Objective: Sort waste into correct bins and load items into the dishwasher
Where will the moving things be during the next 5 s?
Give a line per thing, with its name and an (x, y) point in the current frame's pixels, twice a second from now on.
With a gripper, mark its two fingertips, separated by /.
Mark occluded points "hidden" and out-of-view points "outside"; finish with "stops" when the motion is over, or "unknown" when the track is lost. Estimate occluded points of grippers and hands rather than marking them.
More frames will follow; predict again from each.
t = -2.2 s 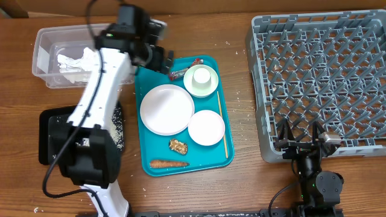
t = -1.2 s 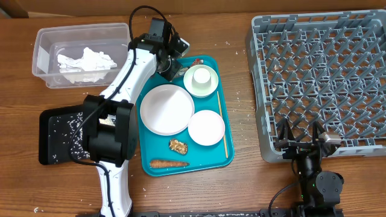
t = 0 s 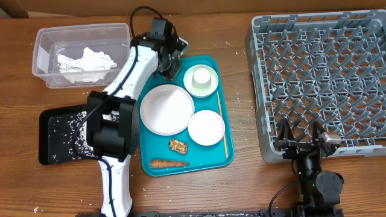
red snack wrapper: (175, 62) (176, 22) hidden (74, 63) stops
robot's left gripper: (171, 68)/(171, 68) (126, 20)/(126, 20) (70, 47)/(98, 34) (65, 49)/(93, 35) (59, 51)/(87, 36) stops
robot's right gripper: (284, 120)/(314, 122) (284, 120)/(314, 122) (284, 120)/(314, 122) (284, 120)/(314, 122) (284, 120)/(314, 122) (268, 128)/(288, 118) (274, 141)/(284, 120) (268, 104)/(285, 92) (215, 68)/(242, 62) (194, 73)/(219, 64) (188, 80)/(212, 73)

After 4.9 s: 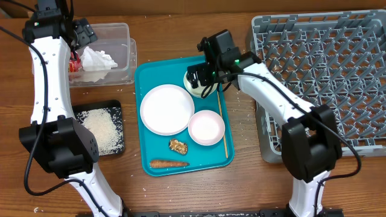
white cup: hidden hidden hidden hidden hidden hidden (376, 59) (369, 70) stops
robot's right gripper: (188, 79)/(212, 72) (185, 83)/(211, 76) (194, 79)/(212, 76) (194, 79)/(212, 76) (215, 52)/(233, 52) (375, 20)/outside outside (373, 31)/outside (238, 32)/(263, 31) (179, 73)/(199, 69) (182, 80)/(196, 78)

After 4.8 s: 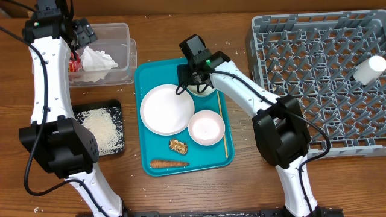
pale green bowl: (201, 81) (201, 81) (212, 68) (269, 52) (334, 54) (337, 55) (338, 55) (343, 58) (346, 80) stops
robot's right gripper: (181, 78)/(196, 76) (185, 81)/(193, 80) (186, 68)/(186, 68) (271, 35)/(271, 35) (353, 45)/(353, 45) (340, 49)/(340, 49) (344, 46)/(344, 47) (358, 52)/(358, 54) outside (376, 38)/(384, 46) (241, 70)/(269, 78)

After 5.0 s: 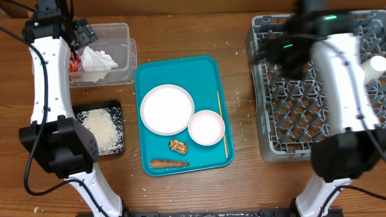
robot's right gripper: (241, 70)/(269, 78) (178, 130)/(204, 124) (183, 136)/(204, 128) (185, 142)/(202, 134) (193, 141)/(199, 138) (196, 129)/(196, 129) (194, 113)/(204, 111) (192, 135)/(203, 134) (184, 140)/(197, 137) (190, 138)/(195, 137) (190, 141)/(193, 140)

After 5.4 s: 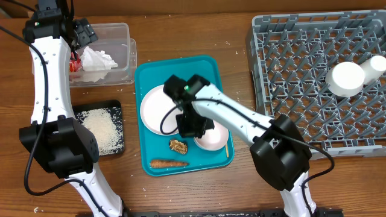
small pink bowl: (210, 133) (270, 99) (330, 64) (351, 70) (364, 74) (367, 76) (370, 82) (370, 101) (369, 108) stops
robot's right gripper: (194, 136)/(194, 136) (214, 82)/(214, 82) (321, 52)/(321, 52) (374, 61)/(374, 61) (375, 68)/(375, 68) (372, 69)/(372, 69) (381, 78)/(381, 78) outside outside (291, 57)/(305, 64) (183, 74)/(207, 70)

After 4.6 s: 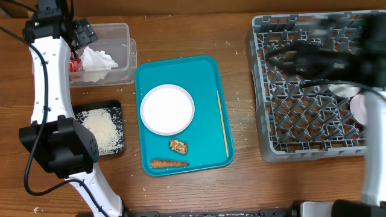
large pale pink plate: (167, 110) (167, 110) (167, 110) (167, 110) (168, 105) (196, 81) (265, 39) (297, 22) (306, 23) (306, 27) (299, 33)
robot's right gripper: (257, 61)/(271, 62) (180, 77)/(206, 75) (184, 95)/(200, 96) (185, 102)/(196, 103) (192, 103)/(194, 103) (207, 86)/(207, 86) (289, 44)/(289, 44) (347, 19)/(347, 19) (346, 24)/(346, 24) (335, 30)/(335, 30) (307, 33)/(332, 32)

